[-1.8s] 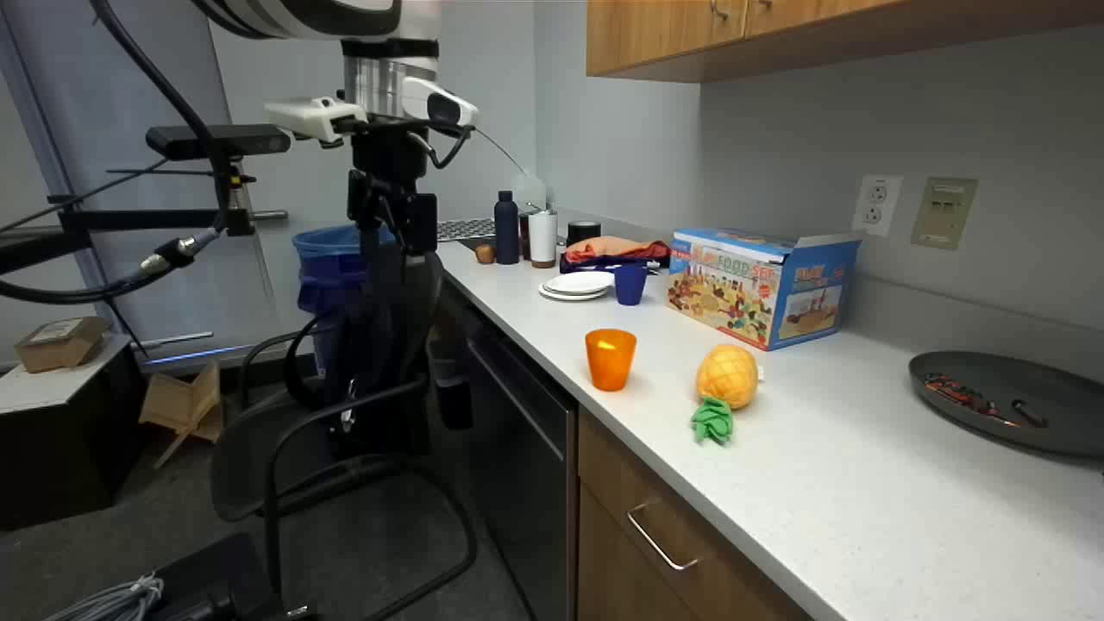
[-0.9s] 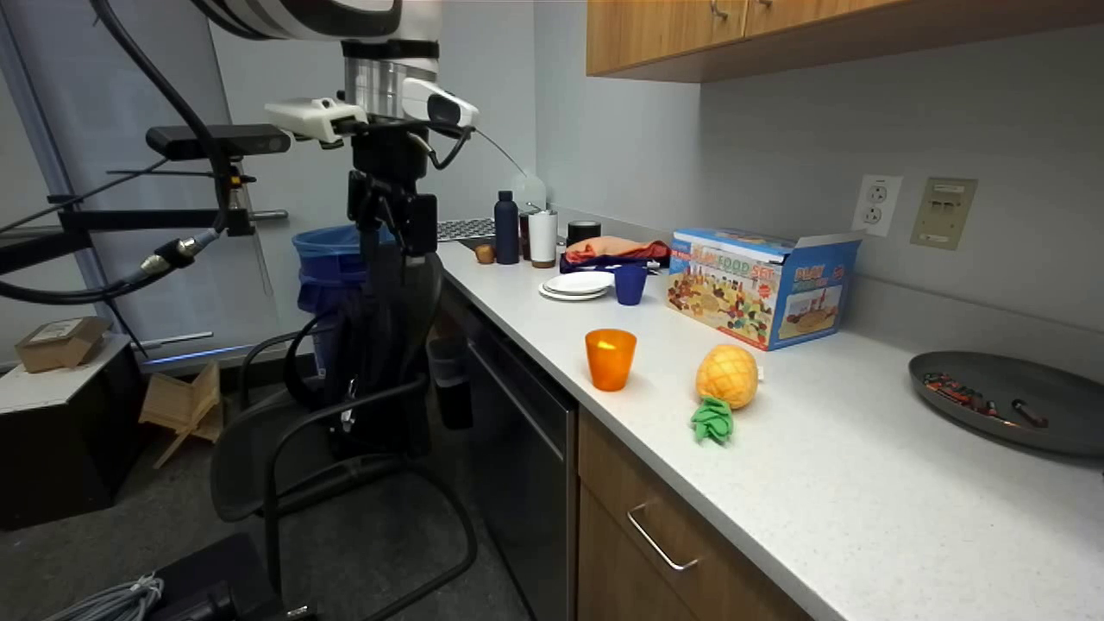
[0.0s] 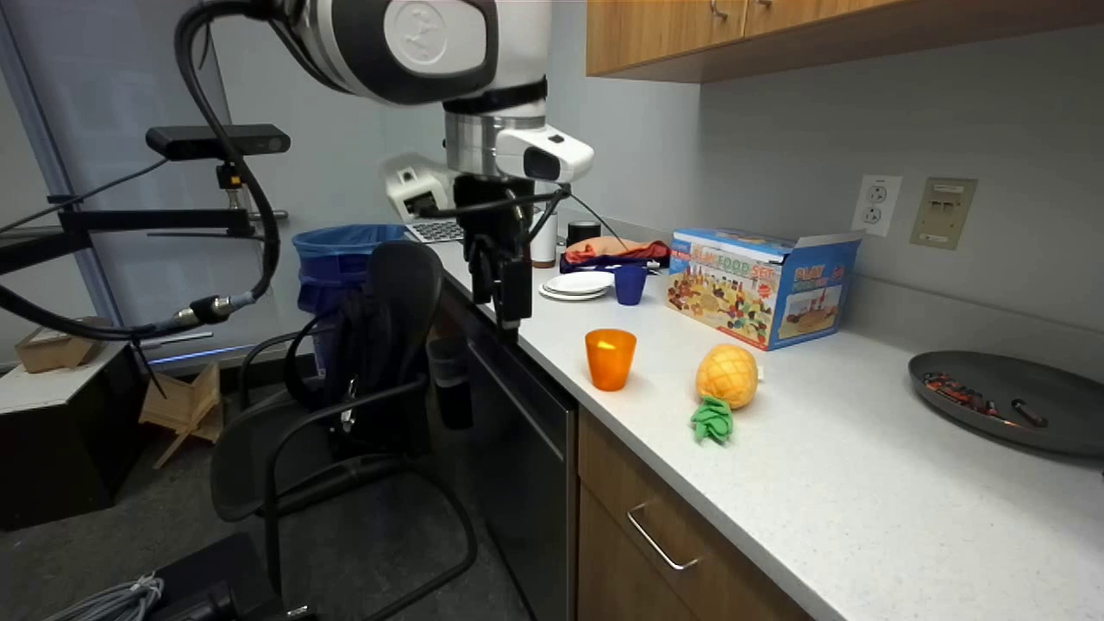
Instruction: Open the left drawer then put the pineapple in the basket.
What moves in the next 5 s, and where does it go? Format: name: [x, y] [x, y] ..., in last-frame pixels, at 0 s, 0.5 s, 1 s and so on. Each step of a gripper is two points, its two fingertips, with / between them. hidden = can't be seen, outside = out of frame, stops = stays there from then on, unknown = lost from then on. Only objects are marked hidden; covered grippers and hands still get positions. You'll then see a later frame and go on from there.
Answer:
gripper: [507, 342]/[483, 304] [554, 424]/[549, 372] [562, 478]/[573, 419] [559, 485]/[572, 426] [573, 548]/[598, 482] [594, 587]/[625, 520] [626, 604]/[655, 539] [629, 612]/[659, 547] [622, 611]/[657, 548] [596, 619]/[638, 558] outside/[594, 578]

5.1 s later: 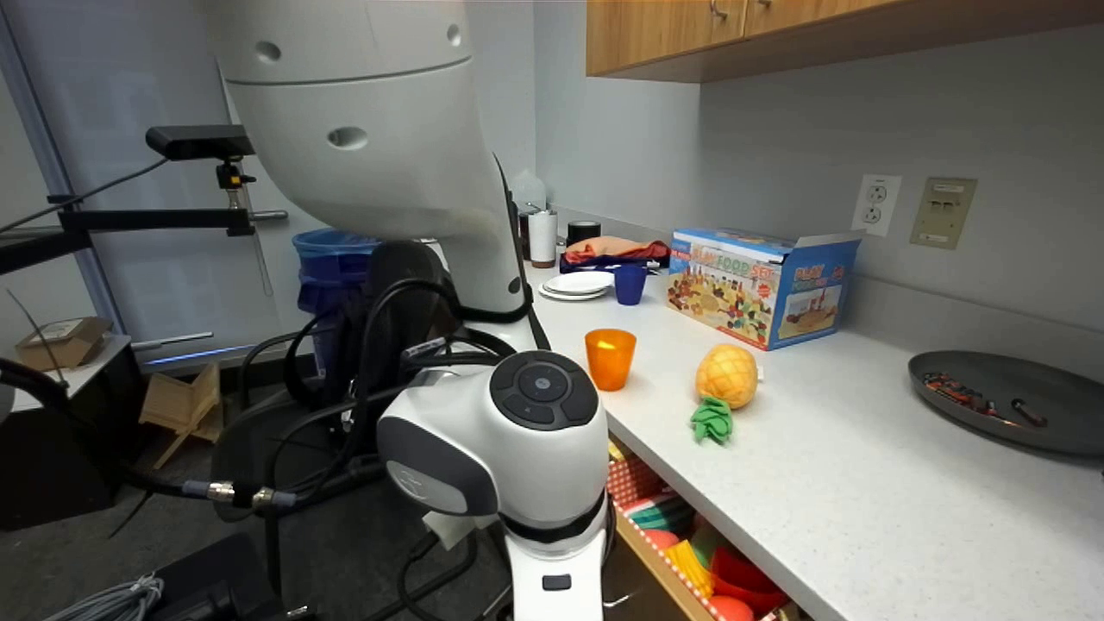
wooden drawer with metal handle: [662, 542] [646, 542] [629, 543] [613, 543] [593, 545] stops
red checkered basket: [704, 538] [684, 544] [664, 549] [646, 554] [628, 559] stops
gripper: outside/[587, 581] outside/[537, 604] outside/[524, 609] outside/[505, 619] outside/[433, 617] outside/[409, 616] outside/[406, 619] outside/[384, 562] [460, 509]/[473, 466] [516, 474]/[524, 435] [570, 454]/[558, 417]

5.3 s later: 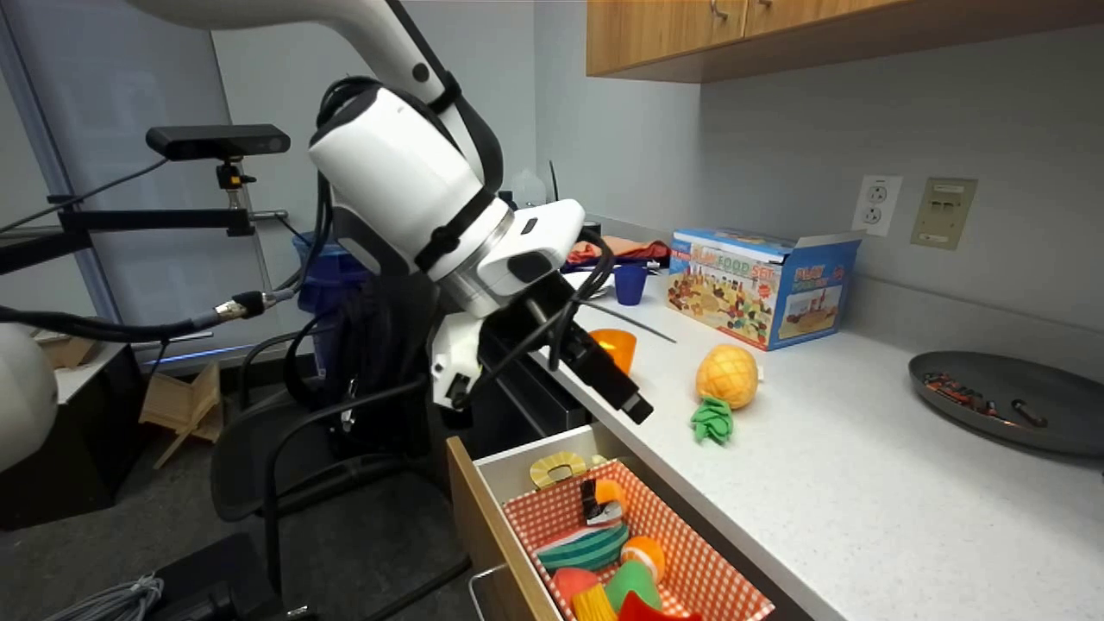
plush pineapple: [724, 388] [724, 388] [724, 388] [724, 388] [724, 388] [724, 388] [726, 389] [728, 391] [704, 397] [678, 402] [646, 412]
gripper: [644, 413]/[607, 378] [684, 397]/[636, 362] [701, 392]/[646, 361] [749, 361]/[677, 344] [749, 359]/[676, 350] [767, 355]/[697, 353] [759, 347]/[696, 345] [777, 364]/[714, 359] [760, 370]/[720, 366] [727, 368]/[715, 366] [678, 387]/[668, 384]

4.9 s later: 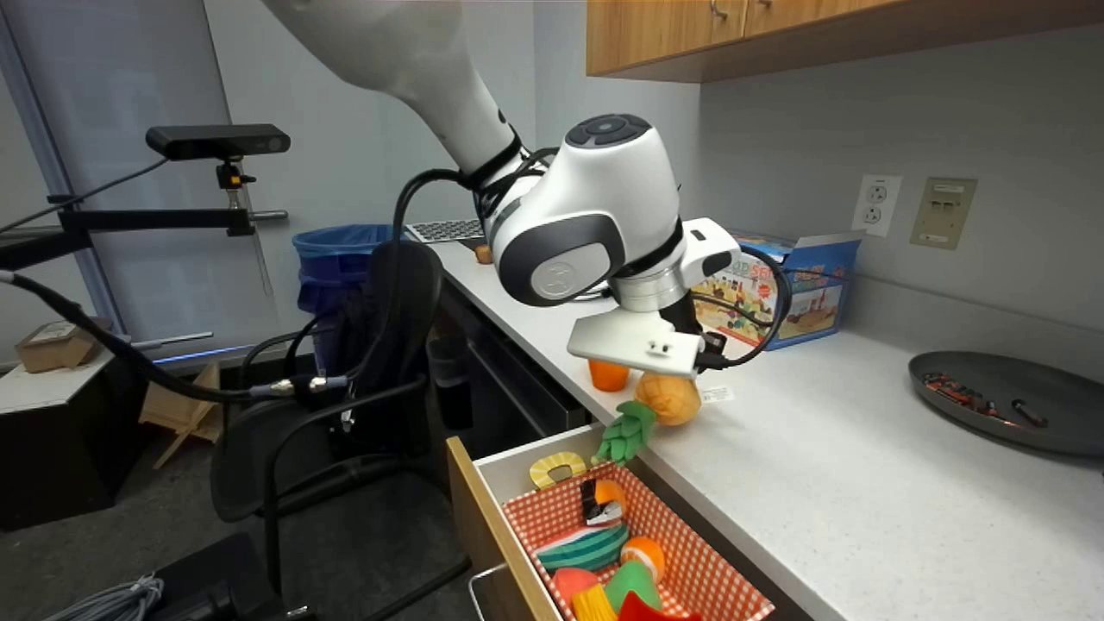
plush pineapple: [656, 407] [591, 446] [586, 498] [621, 571] [624, 568] [629, 556] [619, 523] [601, 542] stops
gripper: [686, 382]/[676, 380] [626, 416]/[617, 413] [614, 464]/[603, 461] [645, 525]/[633, 522] [642, 523]/[630, 521] [631, 520]/[620, 520] [618, 485]/[603, 487] [608, 474]/[559, 478] [621, 443]/[554, 447] [617, 384]/[546, 385] [635, 387]/[556, 378]

